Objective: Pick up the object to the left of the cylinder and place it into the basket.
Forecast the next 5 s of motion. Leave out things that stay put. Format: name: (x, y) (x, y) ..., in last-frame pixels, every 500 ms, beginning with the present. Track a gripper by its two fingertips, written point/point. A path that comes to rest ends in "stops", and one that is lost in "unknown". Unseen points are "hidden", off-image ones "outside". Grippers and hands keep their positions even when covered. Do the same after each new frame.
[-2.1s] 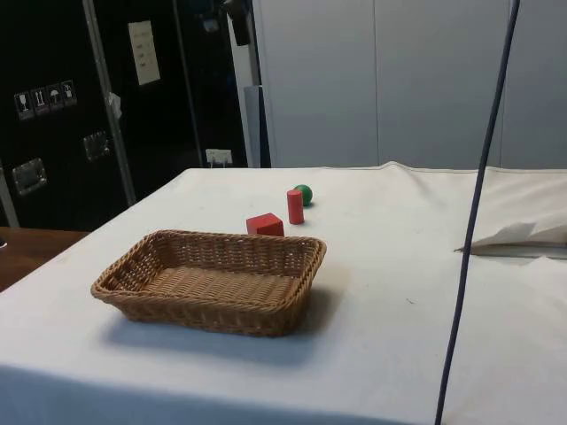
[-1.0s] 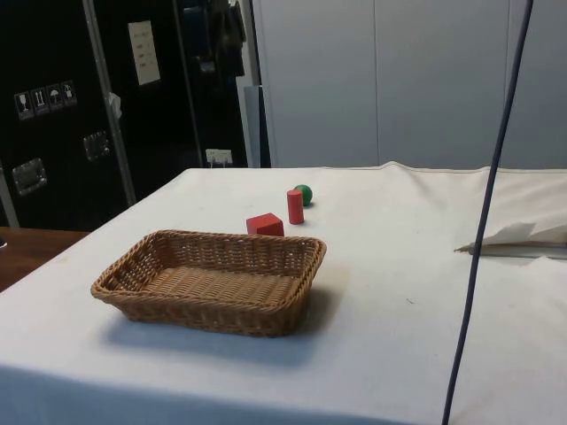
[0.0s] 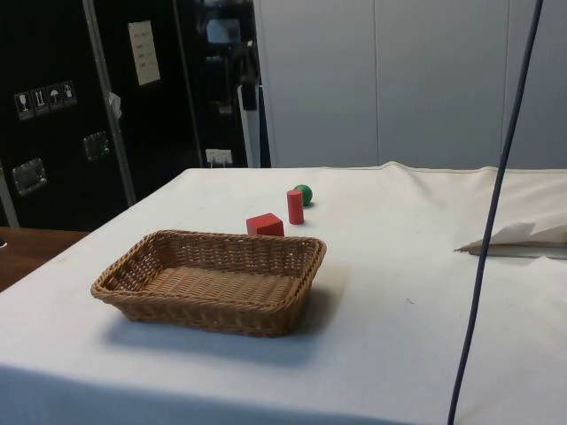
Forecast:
black two-finger gripper: (227, 128)/(250, 109) (229, 142)/(251, 121) (232, 157)/(253, 134) (236, 174)/(255, 149) (239, 191)/(257, 165) (247, 209)/(266, 182) (248, 218)/(272, 189) (246, 223)/(273, 194) (245, 228)/(276, 200) (245, 235)/(280, 208) (246, 238)/(280, 212)

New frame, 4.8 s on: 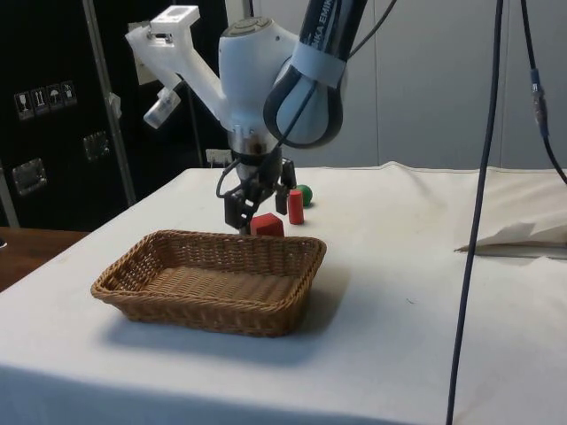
red cube: (265, 230) (264, 227) (264, 224) (263, 220) (257, 201) (251, 182) (239, 172) (223, 172) (216, 197) (212, 221) (210, 245)
black two-finger gripper: (245, 240)/(282, 213) (246, 235)/(277, 210) (246, 230)/(273, 207) (246, 225)/(268, 205) (239, 204)/(263, 185) (232, 183)/(257, 165) (220, 172)/(245, 155) (203, 173)/(230, 155) (195, 198)/(224, 178) (190, 220)/(221, 201) (186, 241)/(219, 223)

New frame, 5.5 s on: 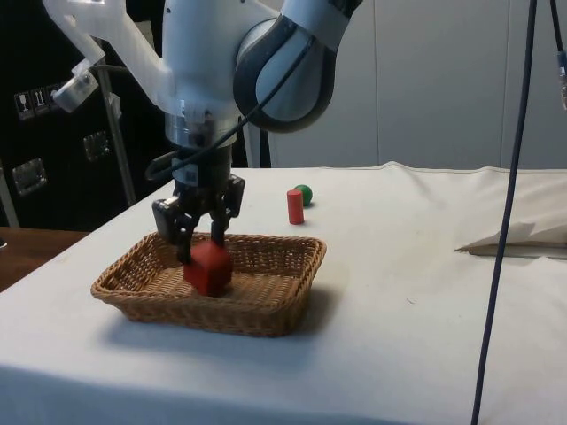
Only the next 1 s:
black two-finger gripper: (183, 261)/(218, 244) (175, 261)/(225, 239) (170, 243)/(222, 221)

